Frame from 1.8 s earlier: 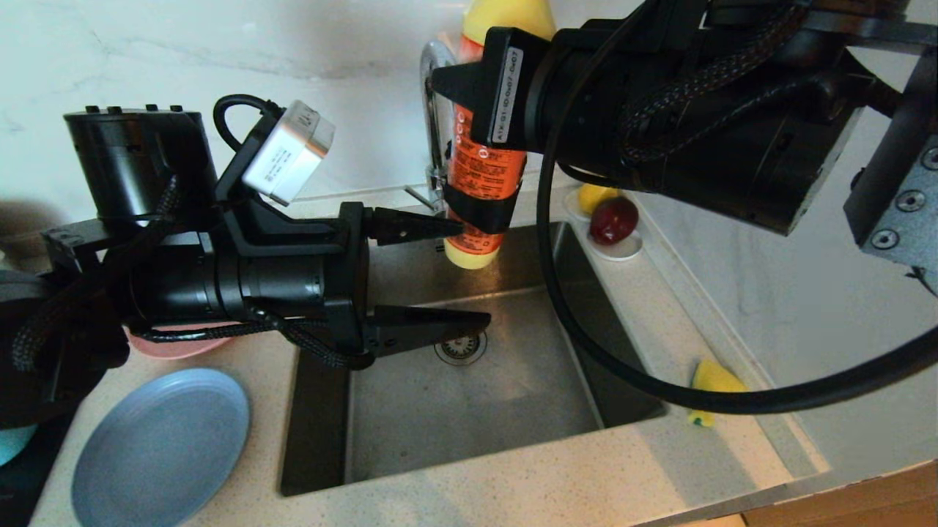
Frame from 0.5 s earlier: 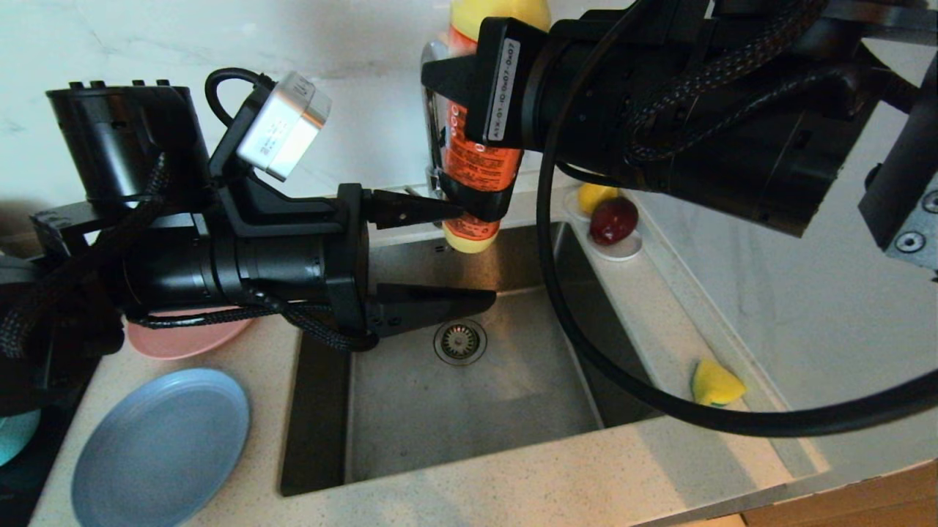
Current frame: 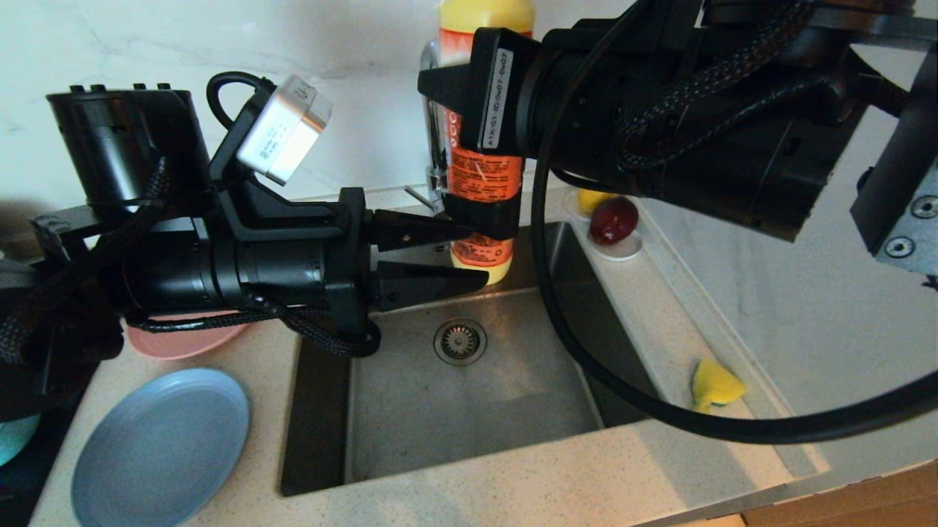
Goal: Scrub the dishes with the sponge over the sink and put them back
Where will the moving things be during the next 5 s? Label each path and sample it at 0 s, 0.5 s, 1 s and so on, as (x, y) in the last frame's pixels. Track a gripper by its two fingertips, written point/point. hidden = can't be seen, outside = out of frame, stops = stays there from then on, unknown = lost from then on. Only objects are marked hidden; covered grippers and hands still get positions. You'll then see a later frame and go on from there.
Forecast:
yellow and orange dish soap bottle: (485, 119) (484, 132) (481, 123) (478, 114) (478, 124) (479, 124) (474, 131) (472, 138) (468, 146) (463, 157) (463, 160)
robot's left gripper: (470, 225)/(485, 265) (476, 245)/(476, 247) (449, 226)/(450, 228) (423, 195)/(441, 225) (394, 191)/(421, 239) (391, 172)/(425, 228) (399, 134)/(438, 187) (417, 130)/(457, 183) (436, 152)/(467, 207) (439, 155)/(460, 203) (446, 167)/(465, 222)
robot's right gripper: (396, 88)/(450, 99) (398, 91)/(450, 101) (406, 83)/(456, 95) (406, 81)/(457, 93) (416, 80)/(465, 93) (416, 82)/(464, 95) (407, 96)/(455, 108) (402, 101)/(451, 113) (397, 111)/(446, 122) (395, 125)/(444, 134) (393, 129)/(443, 137)

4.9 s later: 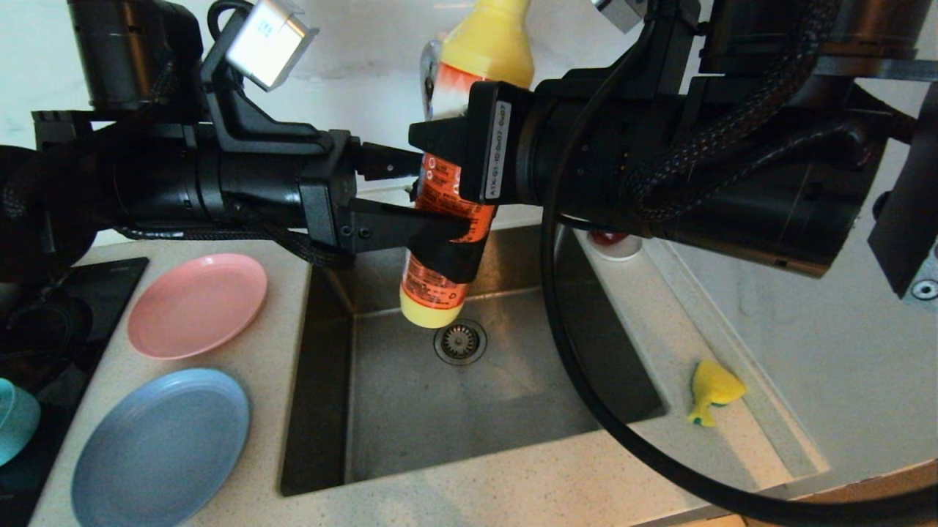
yellow and orange dish soap bottle: (463, 160) (460, 161) (456, 167) (454, 171) (453, 174) (455, 171) (452, 167) (447, 162) (430, 153) (381, 131) (321, 108)
robot's left gripper: (445, 164)/(464, 218) (454, 177)/(474, 232) (463, 182)/(483, 233) (466, 207)/(481, 257) (473, 207)/(489, 259) (476, 217)/(486, 251) (477, 222)/(484, 246) (476, 219)/(484, 243) (465, 205)/(472, 230) (424, 192)/(430, 212) (365, 172)/(377, 187)
robot's right gripper: (393, 130)/(442, 138) (386, 131)/(436, 139) (379, 144)/(431, 150) (380, 149)/(431, 155) (379, 153)/(430, 158) (378, 152)/(429, 158) (376, 149)/(428, 155) (351, 144)/(449, 155) (369, 131)/(483, 149) (440, 125)/(508, 138) (559, 133)/(561, 133)

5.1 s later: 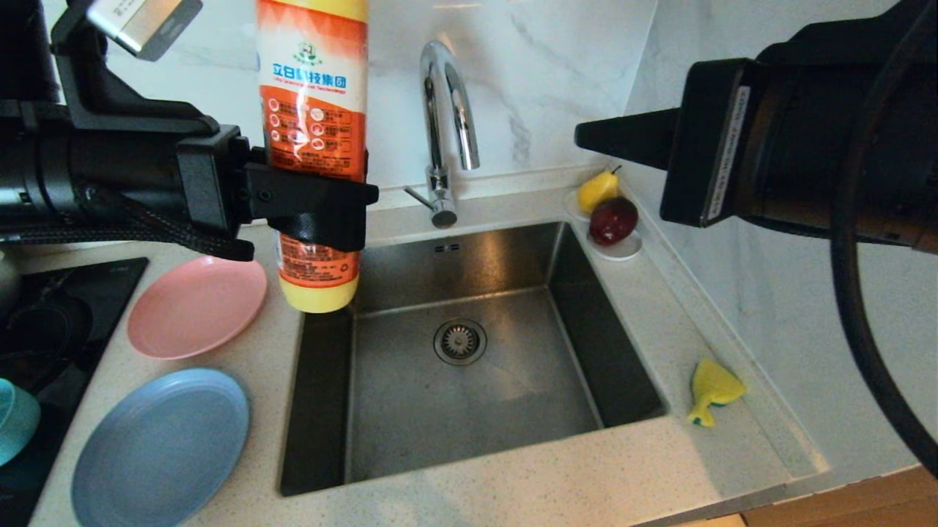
yellow and orange dish soap bottle: (314, 105) (263, 78) (223, 73) (212, 97) (229, 127) (249, 159) (268, 190) stops
robot's left gripper: (358, 171)/(370, 185) (300, 141)/(323, 145) (246, 121)/(283, 120) (214, 135)/(256, 130) (235, 182)/(273, 175) (247, 201)/(281, 192) (250, 205)/(281, 196) (258, 201)/(288, 193) stops
robot's right gripper: (571, 132)/(573, 132) (622, 155)/(624, 155) (628, 170)/(630, 170) (606, 194)/(608, 193) (593, 212)/(594, 212) (582, 206)/(584, 205) (582, 202)/(584, 202) (584, 199)/(586, 199) (582, 199)/(584, 199) stops

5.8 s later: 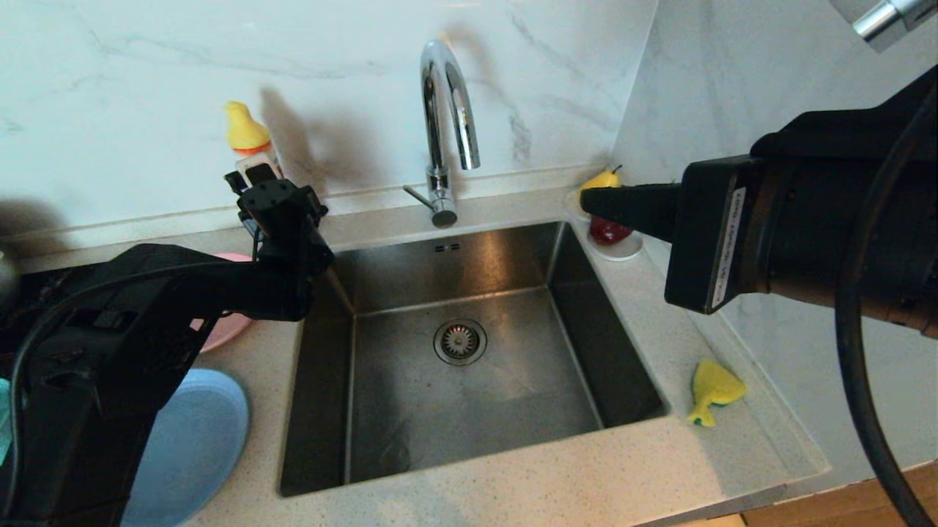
robot's left gripper: (254, 194)/(282, 183) (252, 189)/(279, 178) (262, 197)/(289, 188) (262, 203)/(294, 192) (251, 203)/(300, 185) (225, 170)/(284, 148) (164, 92)/(238, 65) (149, 7)/(173, 3) (117, 51)/(118, 51) outside outside
robot's right gripper: (578, 199)/(580, 198) (580, 200)/(582, 200) (582, 201)/(584, 201) (582, 199)/(584, 199) (583, 199)/(584, 199) (584, 202)/(587, 202) (596, 203)/(598, 203) (619, 188)/(621, 187) (664, 187)/(665, 187) (680, 187)/(681, 186) (685, 183)/(687, 183)

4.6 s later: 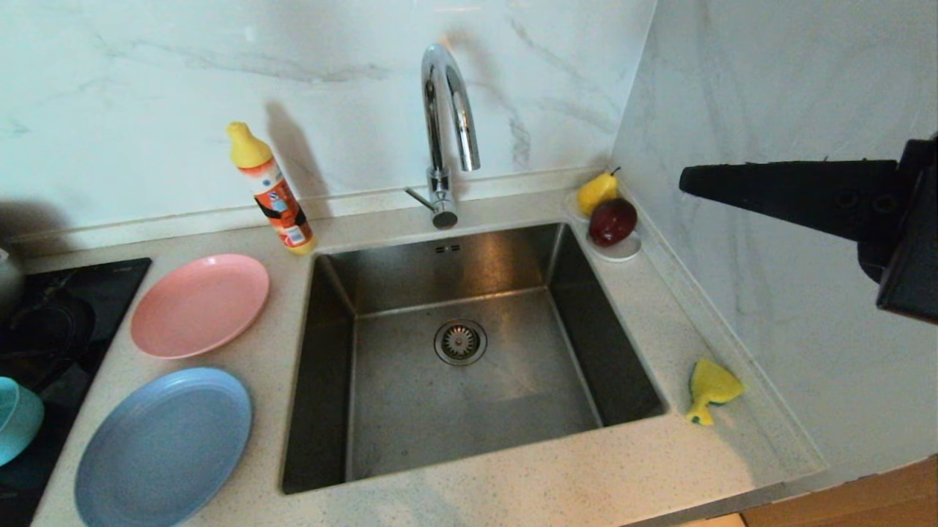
robot's right gripper: (683, 178)/(685, 178) (684, 191)/(685, 191) (688, 200)/(689, 200) (692, 197)/(693, 197) (694, 197)/(696, 196) (712, 208)/(713, 207) (751, 268)/(752, 267) (871, 348)/(868, 345) outside outside outside

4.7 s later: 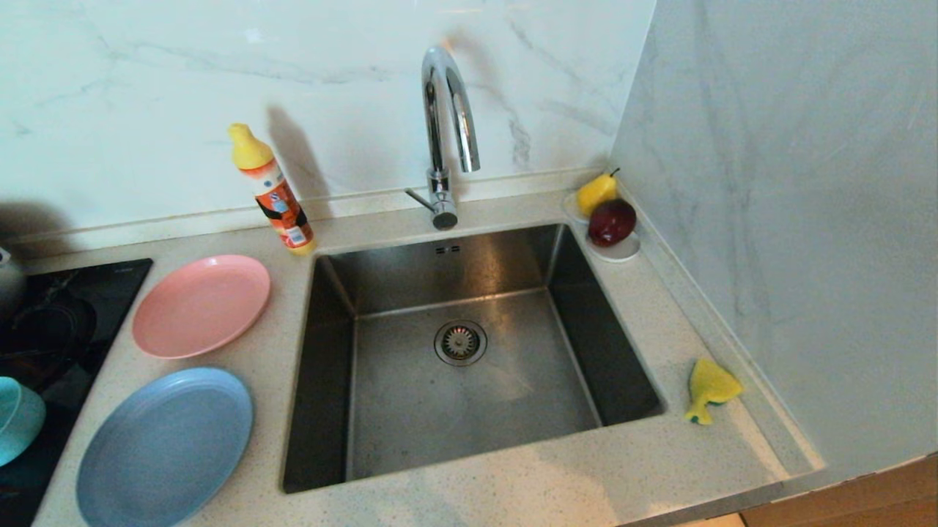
robot's left gripper: outside outside outside outside outside outside outside outside outside outside (1, 182)/(1, 182)

